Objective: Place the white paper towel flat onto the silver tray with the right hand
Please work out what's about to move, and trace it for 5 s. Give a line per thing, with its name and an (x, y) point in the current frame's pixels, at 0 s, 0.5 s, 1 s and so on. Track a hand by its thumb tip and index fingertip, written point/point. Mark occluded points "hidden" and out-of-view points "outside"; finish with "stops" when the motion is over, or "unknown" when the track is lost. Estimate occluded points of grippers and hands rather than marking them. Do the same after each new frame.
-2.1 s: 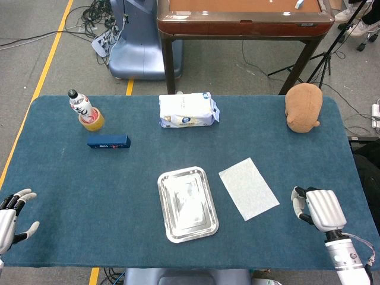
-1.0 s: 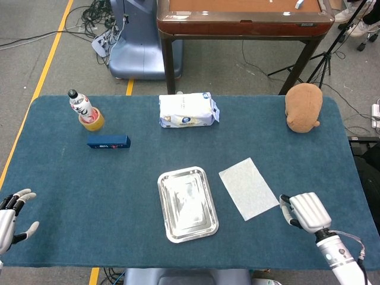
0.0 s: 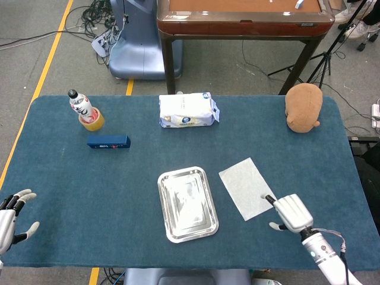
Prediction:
right robot hand: (270, 224)/(261, 197) (264, 226)/(259, 207) (261, 224)/(256, 207) (256, 221)/(253, 207) (255, 220)/(252, 206) (253, 218)/(251, 205) (251, 214)/(249, 205) (249, 211)/(247, 204) (249, 210)/(247, 204) (250, 208)/(248, 203) (251, 202)/(248, 199)

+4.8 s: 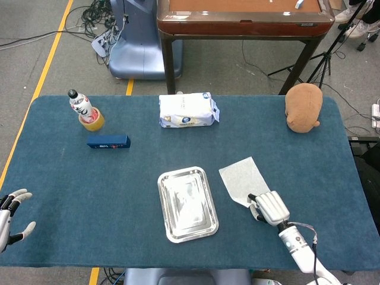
white paper towel: (247, 183) (243, 179) (228, 176) (211, 178) (199, 182) (188, 187) (183, 193) (187, 200) (187, 202) stops
right robot hand: (251, 205)/(249, 202) (248, 196)/(246, 193) (237, 186)/(234, 182) (222, 186)/(219, 183) (212, 189)/(208, 184) (203, 192)/(199, 188) (198, 196)/(195, 191) (195, 209)/(192, 191) (196, 209)/(189, 185) (206, 205)/(200, 184) (246, 203)/(246, 191)

